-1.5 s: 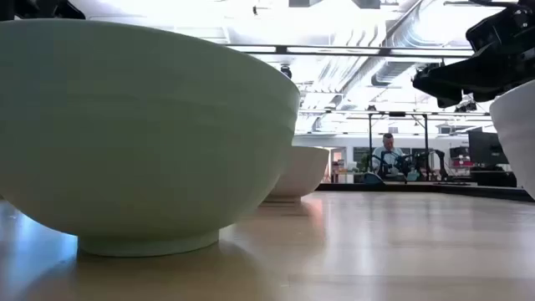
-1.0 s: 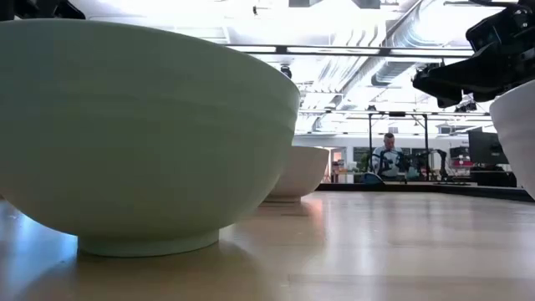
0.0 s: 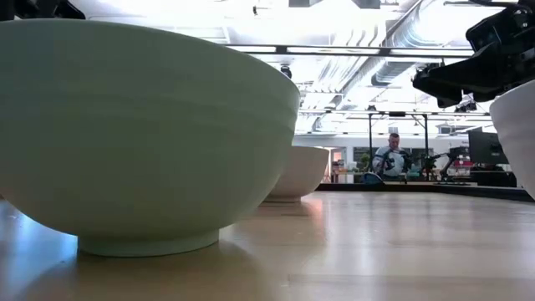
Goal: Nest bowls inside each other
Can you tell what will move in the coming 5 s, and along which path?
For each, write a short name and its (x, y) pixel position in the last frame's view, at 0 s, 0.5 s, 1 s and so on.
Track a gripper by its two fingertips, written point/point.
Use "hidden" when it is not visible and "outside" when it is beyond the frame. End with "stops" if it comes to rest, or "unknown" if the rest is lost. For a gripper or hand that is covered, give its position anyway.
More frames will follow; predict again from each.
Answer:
robot's left gripper: (143, 46)/(131, 35) (143, 46)/(131, 35) (143, 46)/(131, 35) (145, 43)/(135, 32) (145, 44)/(134, 30) (145, 45)/(135, 29) (145, 45)/(136, 29) (153, 59)/(150, 44) (154, 55)/(151, 40) (149, 28)/(142, 9) (151, 8)/outside
robot's right gripper: (426, 77)/(412, 84) (426, 77)/(412, 84) (426, 77)/(412, 84) (426, 77)/(412, 84) (426, 77)/(412, 84) (426, 63)/(412, 76) (417, 56)/(409, 78) (411, 65)/(407, 87) (423, 28)/(412, 51) (416, 6)/(407, 30) outside/(358, 17)

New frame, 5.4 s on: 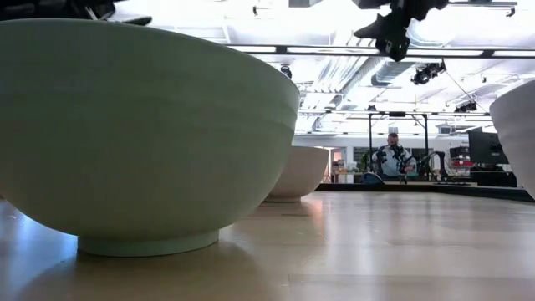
white bowl: (518, 138) (518, 138) (518, 138) (518, 138) (518, 138) (517, 138) (516, 139) (515, 139) (515, 139) (519, 133) (515, 118)
robot's left gripper: (159, 7)/outside (167, 35)/(158, 14) (183, 39)/(181, 23) (180, 26)/(174, 8) (179, 46)/(176, 29) (177, 60)/(174, 44) (177, 62)/(174, 46) stops
robot's right gripper: (361, 10)/(356, 34) outside/(343, 21) outside outside/(460, 18) (527, 9)/(496, 53) outside outside/(533, 149) outside outside outside outside

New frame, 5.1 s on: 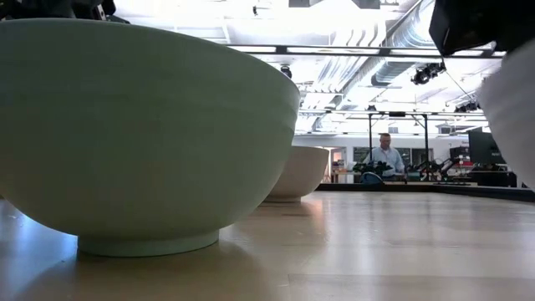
white bowl: (514, 115) (463, 75) (387, 54) (313, 86) (283, 128) (280, 141) (281, 151) (282, 160) stops
robot's left gripper: (178, 63)/(175, 48) (178, 63)/(175, 48) (177, 69)/(175, 55) (174, 80)/(172, 66) (174, 80)/(172, 67) (174, 80)/(172, 67) (174, 81)/(172, 67) (174, 80)/(172, 67) (172, 93)/(176, 86) (141, 72)/(148, 72) (136, 116)/(142, 115)
robot's right gripper: outside (467, 93)/(467, 93) (378, 56)/(378, 56) (341, 85)/(341, 85) (318, 117)/(318, 117) (316, 122)/(316, 122) (315, 146)/(315, 146) (313, 139)/(323, 145) (314, 91)/(326, 104) outside/(308, 12) outside

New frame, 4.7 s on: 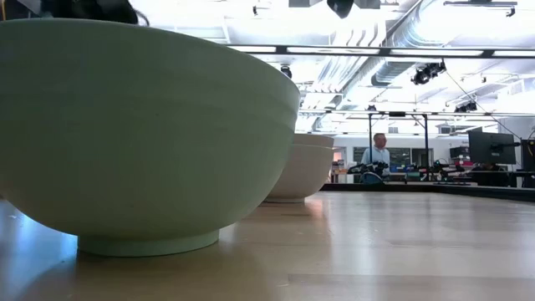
robot's left gripper: (138, 101)/(143, 99) (144, 105)/(148, 104) (149, 92)/(153, 91) (152, 105)/(160, 104) (142, 122)/(150, 123) (144, 133)/(152, 134) (145, 137)/(152, 138) (142, 146)/(149, 148) (143, 149)/(147, 150) (150, 150)/(150, 150) (162, 148)/(163, 148)

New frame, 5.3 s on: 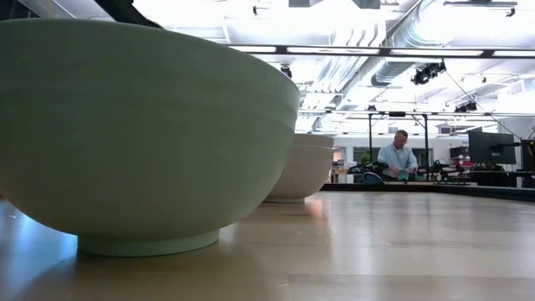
terracotta bowl: hidden hidden (249, 85) (275, 93) (280, 101) (283, 110) (282, 127) (282, 146) stops
robot's left gripper: (170, 144)/(170, 144) (198, 113)/(198, 113) (235, 88)/(235, 88) (259, 91)/(259, 91) (269, 90)/(269, 90) (265, 101)/(265, 101) (267, 106)/(267, 106) (265, 124)/(265, 124) (270, 121)/(274, 119) (249, 96)/(253, 90) (205, 30)/(199, 18)

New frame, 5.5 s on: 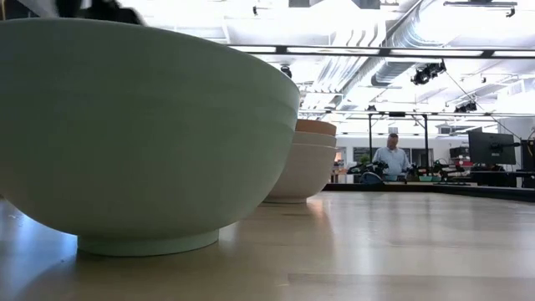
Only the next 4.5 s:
light grey bowl: hidden hidden hidden hidden hidden hidden hidden hidden (199, 70) (248, 74)
robot's left gripper: (103, 36)/(85, 19) (42, 71)/(11, 52) (72, 81)/(47, 67) (44, 114)/(13, 101) (34, 126)/(17, 119) (26, 125)/(26, 124) (89, 112)/(89, 112) (165, 81)/(165, 81) (204, 62)/(204, 62) (254, 76)/(254, 76)

